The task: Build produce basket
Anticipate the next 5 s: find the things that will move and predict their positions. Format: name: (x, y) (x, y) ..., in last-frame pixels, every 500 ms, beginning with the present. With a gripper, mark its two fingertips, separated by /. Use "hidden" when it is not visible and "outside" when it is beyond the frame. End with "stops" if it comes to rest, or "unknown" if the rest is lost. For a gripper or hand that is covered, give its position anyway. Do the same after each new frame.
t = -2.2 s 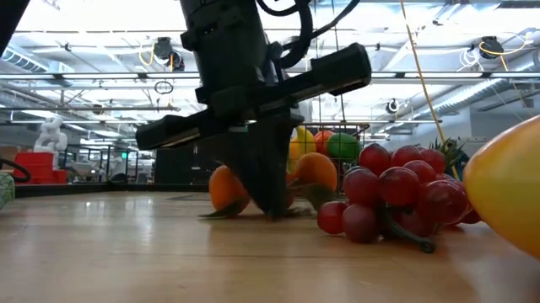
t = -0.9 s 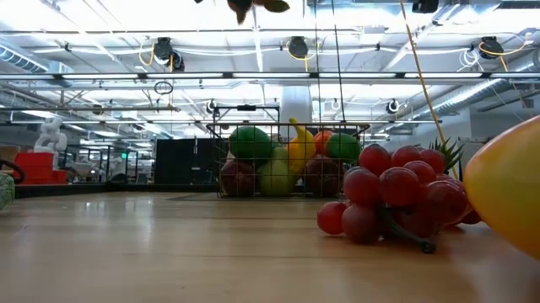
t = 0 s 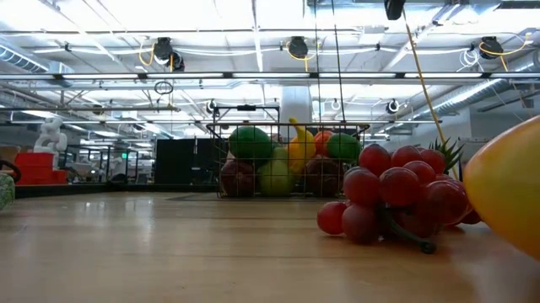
orange cluster with leaves: hidden hidden hidden hidden hidden hidden hidden (295, 57) (296, 82) (298, 124) (300, 149)
robot's left gripper: outside outside outside outside outside outside outside (317, 19)/(318, 17) (292, 61)/(293, 59) (273, 90)/(275, 87) (274, 103)/(280, 96)

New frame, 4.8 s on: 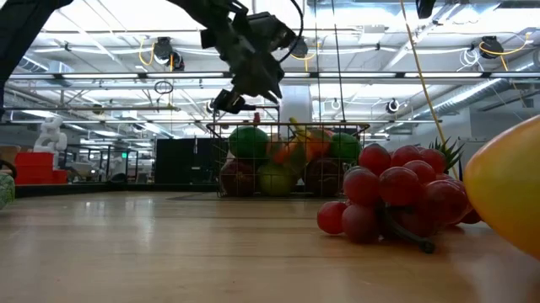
robot's left gripper: (276, 97)/(279, 94) (285, 83)/(292, 72) (279, 31)/(284, 21) outside (233, 7)/outside outside outside outside outside outside outside
robot's right gripper: outside outside outside outside outside outside outside outside outside outside/(531, 59) outside/(495, 144)

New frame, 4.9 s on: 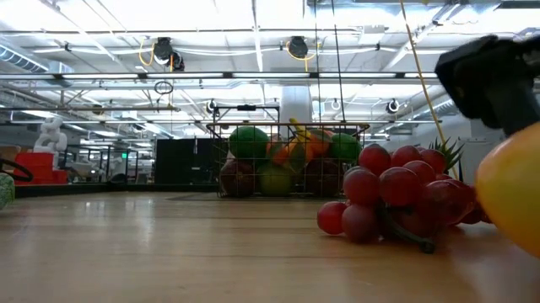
yellow-red mango: (524, 188) (522, 178) (521, 172) hidden hidden hidden hidden hidden hidden hidden hidden
robot's left gripper: outside outside outside (191, 4)/outside (206, 31)/(210, 21) (210, 46)/(212, 37) (230, 32)/(234, 21) (242, 24)/(248, 11) (242, 24)/(248, 11) (243, 27)/(250, 15) (243, 29)/(251, 16)
robot's right gripper: outside/(501, 123) outside/(484, 152) outside/(488, 49) outside outside outside outside outside outside outside outside

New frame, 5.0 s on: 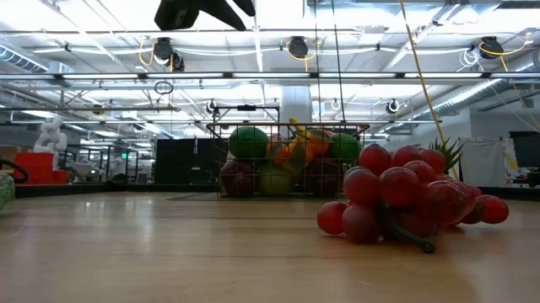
yellow-red mango: hidden hidden hidden hidden hidden (261, 103) (261, 108) (251, 125) (240, 140) stops
robot's left gripper: (243, 29)/(251, 16) (250, 19)/(260, 5) (236, 16)/(244, 3) (189, 39)/(194, 33) (170, 53)/(175, 49) (147, 73)/(153, 69) (154, 72)/(160, 69) (156, 72)/(162, 68) (155, 71)/(161, 67) (122, 64)/(123, 55) (81, 71)/(26, 52)
robot's right gripper: outside outside outside outside (269, 19)/(277, 47) (262, 82)/(273, 107) (261, 94)/(272, 119) (258, 96)/(273, 124) (261, 69)/(272, 96) (284, 12)/(290, 44) outside/(304, 15)

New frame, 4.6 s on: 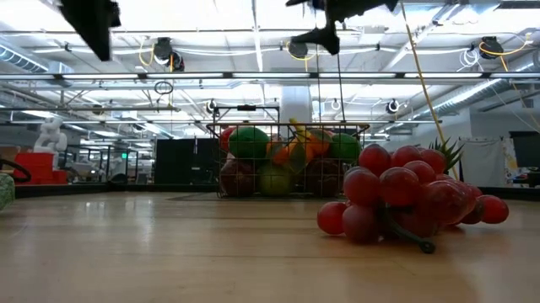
green cucumber: (4, 191) (4, 191) (4, 191) (6, 193) (13, 189) (40, 158) (96, 112) (212, 38) (248, 12) (254, 3) (252, 2)
robot's left gripper: (106, 61)/(101, 48) (82, 77)/(6, 54) (58, 151)/outside (44, 176)/outside (20, 197)/outside (4, 196)/outside (81, 137)/(41, 129) (204, 55)/(200, 36) (252, 14)/outside (261, 5)/outside (262, 2)/outside
robot's right gripper: (289, 3)/(295, 37) outside/(308, 10) outside/(321, 0) outside/(317, 5) outside/(317, 9) outside/(317, 9) outside outside outside outside outside

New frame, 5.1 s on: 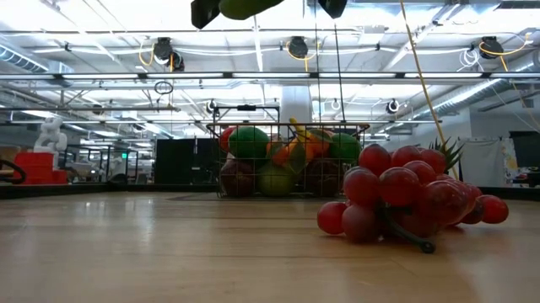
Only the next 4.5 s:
robot's left gripper: (262, 2)/outside (259, 5)/outside (201, 21)/outside (185, 37)/outside (193, 28)/outside (200, 18)/outside stops

